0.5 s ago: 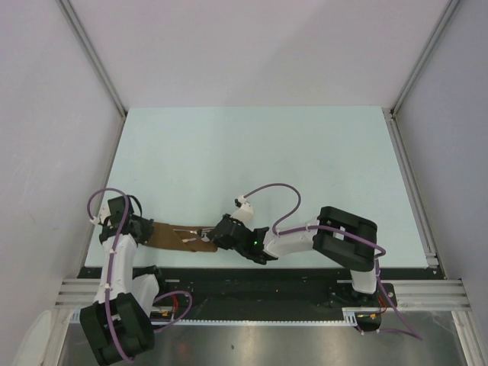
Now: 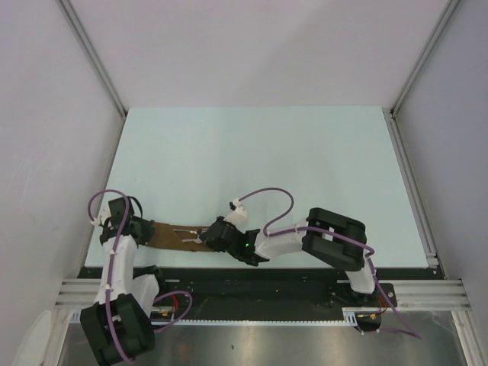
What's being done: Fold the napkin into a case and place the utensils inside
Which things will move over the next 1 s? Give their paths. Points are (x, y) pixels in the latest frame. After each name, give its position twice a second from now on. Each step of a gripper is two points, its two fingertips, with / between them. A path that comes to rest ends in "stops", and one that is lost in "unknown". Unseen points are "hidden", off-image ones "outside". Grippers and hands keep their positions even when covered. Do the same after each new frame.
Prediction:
robot's left gripper: (151, 232)/(151, 232) (153, 225)/(153, 224) (166, 209)/(172, 200)
robot's right gripper: (202, 236)/(202, 236) (194, 236)/(204, 241) (203, 239)/(220, 242)

